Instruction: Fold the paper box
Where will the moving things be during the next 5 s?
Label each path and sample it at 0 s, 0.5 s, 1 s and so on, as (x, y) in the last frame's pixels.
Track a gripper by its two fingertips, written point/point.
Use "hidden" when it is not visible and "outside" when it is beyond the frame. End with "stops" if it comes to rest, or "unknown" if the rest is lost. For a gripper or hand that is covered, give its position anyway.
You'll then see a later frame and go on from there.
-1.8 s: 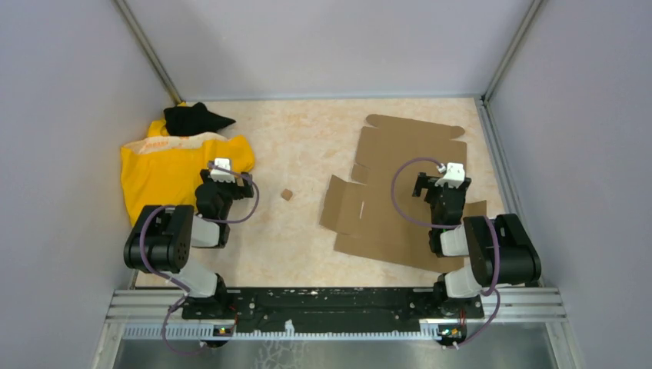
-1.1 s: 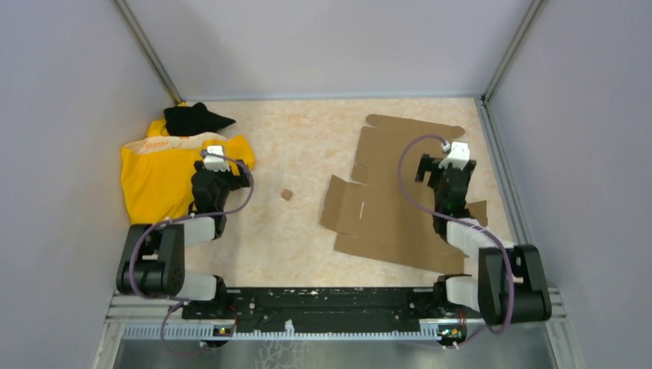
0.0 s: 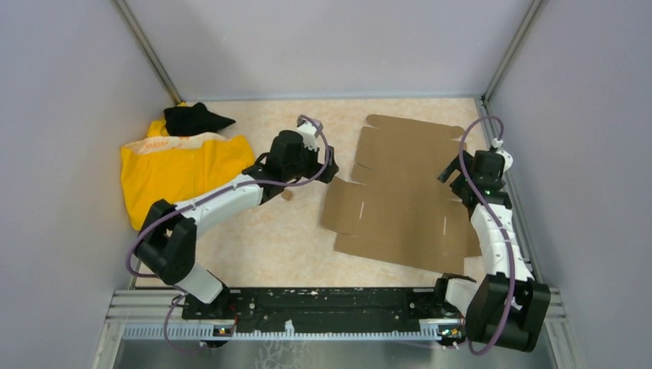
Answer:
robot's left gripper: (311, 158)/(335, 166) (294, 174)/(319, 174) (295, 189)/(319, 189) (307, 189)/(329, 191) (302, 192)/(324, 195) (309, 192)/(329, 195) (329, 154)/(341, 156) (319, 171)/(335, 173) (315, 195)/(330, 196) (324, 198)/(333, 199) (322, 196)/(322, 196)
robot's right gripper: (444, 175)/(468, 194) (454, 182)/(479, 201) (457, 198)/(481, 219) (469, 203)/(490, 227) (470, 202)/(491, 227) (468, 198)/(489, 222) (474, 199)/(485, 210) (463, 193)/(479, 207) (454, 190)/(466, 201) (443, 185)/(454, 193) (437, 182)/(449, 192)

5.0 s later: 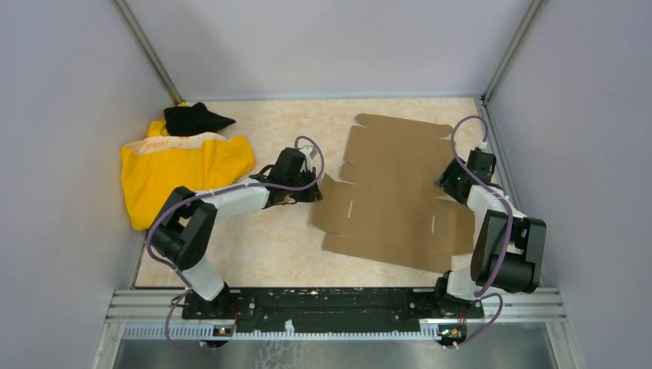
brown cardboard box blank: (393, 194) (382, 189) (370, 184) (368, 183) stops
robot's left gripper: (321, 196)/(321, 196) (298, 201)/(298, 201) (277, 190)/(298, 189) (287, 166)/(287, 166) (294, 170)/(294, 170) (306, 173)/(306, 173) (312, 168)/(312, 168) (326, 163)/(326, 163) (328, 170)/(333, 170) (328, 172)/(336, 172) (332, 170)/(339, 170)
robot's right gripper: (436, 182)/(449, 192) (423, 165)/(436, 173) (414, 158)/(428, 167) (434, 152)/(436, 153) (426, 163)/(427, 163) (417, 164)/(419, 165) (410, 166)/(412, 167) (400, 167)/(403, 167) (392, 166)/(396, 166) (383, 167)/(390, 167) (383, 170)/(390, 170)

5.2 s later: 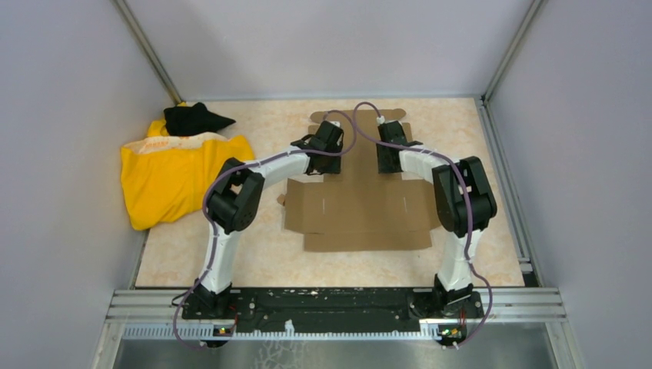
brown cardboard box blank: (364, 183) (364, 181) (352, 165) (346, 165) stops
robot's left gripper: (332, 171)/(339, 171) (330, 169)/(335, 169) (320, 151)/(325, 151) (316, 151)/(323, 150) (299, 136)/(314, 136) (269, 201)/(287, 198) (257, 212)/(276, 206) (255, 222)/(267, 219) (263, 224)/(274, 222) (269, 224)/(280, 222) (271, 221)/(282, 219)
robot's right gripper: (383, 170)/(390, 170) (381, 167)/(389, 167) (370, 154)/(378, 154) (365, 153)/(374, 153) (370, 136)/(385, 135) (401, 191)/(415, 193) (415, 203)/(428, 208) (418, 213)/(427, 216) (412, 221)/(420, 224) (409, 224)/(418, 227) (406, 222)/(415, 225)

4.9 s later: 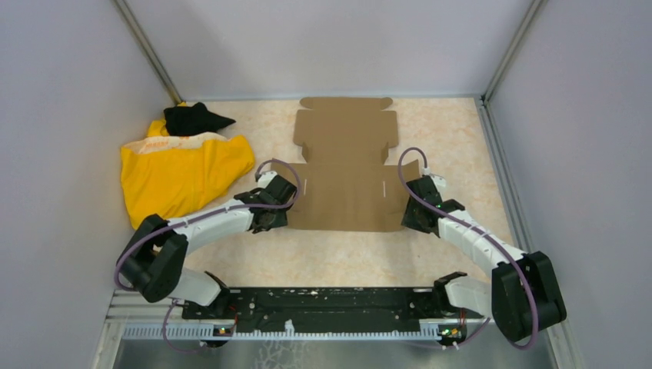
robot's left gripper: (270, 222)/(281, 220) (275, 219)/(285, 218) (288, 219)/(298, 218) (296, 221)/(306, 220) (299, 219)/(311, 219) (305, 219)/(317, 219) stops
robot's right gripper: (407, 222)/(416, 225) (403, 221)/(412, 224) (396, 216)/(405, 218) (385, 215)/(395, 216) (376, 215)/(386, 216) (372, 217)/(384, 218) (370, 216)/(382, 216) stops

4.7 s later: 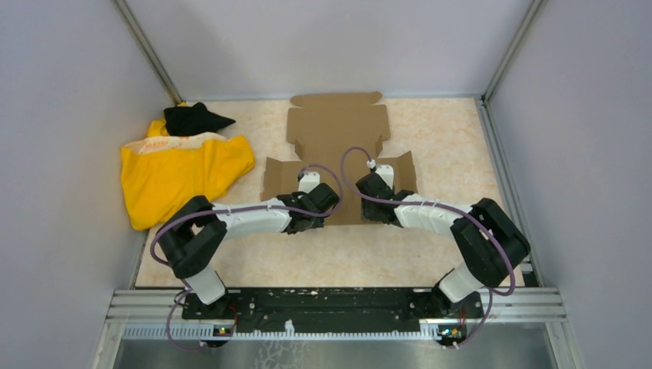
brown cardboard box blank: (340, 161) (340, 161) (340, 161) (340, 164) (340, 164) (340, 164) (340, 164) (341, 160) (343, 157) (346, 151) (352, 147)
robot's left gripper: (305, 219)/(318, 219) (305, 219)/(318, 219) (305, 219)/(318, 219) (303, 221)/(316, 221) (289, 196)/(310, 195) (266, 201)/(288, 197) (278, 220)/(298, 215) (294, 218)/(304, 216) (295, 212)/(295, 212) (306, 187)/(306, 187) (305, 179)/(305, 179)
robot's right gripper: (366, 213)/(379, 213) (367, 213)/(379, 213) (366, 213)/(379, 213) (366, 216)/(379, 216) (368, 190)/(389, 190) (369, 196)/(390, 192) (367, 196)/(388, 192) (366, 197)/(386, 193) (371, 198)/(391, 194) (380, 194)/(400, 189) (371, 188)/(388, 175)

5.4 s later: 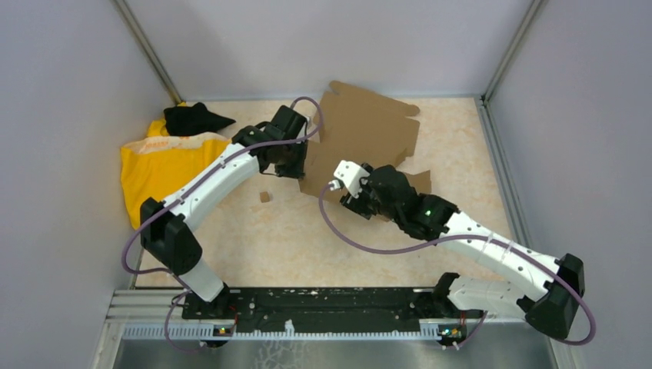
brown cardboard box blank: (358, 151) (359, 152) (359, 153) (358, 155) (361, 153) (373, 144) (378, 156) (376, 183) (342, 178) stops
robot's left gripper: (302, 177)/(302, 177) (302, 175)/(302, 175) (302, 176)/(302, 176) (301, 176)/(302, 176) (289, 161)/(306, 163) (262, 139)/(286, 138) (256, 145)/(280, 143) (256, 148)/(279, 147) (262, 153)/(284, 152) (278, 149)/(298, 149) (282, 159)/(300, 159)
robot's right gripper: (354, 198)/(365, 180) (332, 218)/(341, 199) (338, 213)/(347, 196) (346, 197)/(354, 186) (346, 188)/(346, 188) (346, 145)/(346, 145) (340, 141)/(340, 141) (329, 153)/(329, 153) (323, 140)/(323, 140) (319, 148)/(319, 149) (312, 143)/(314, 147)

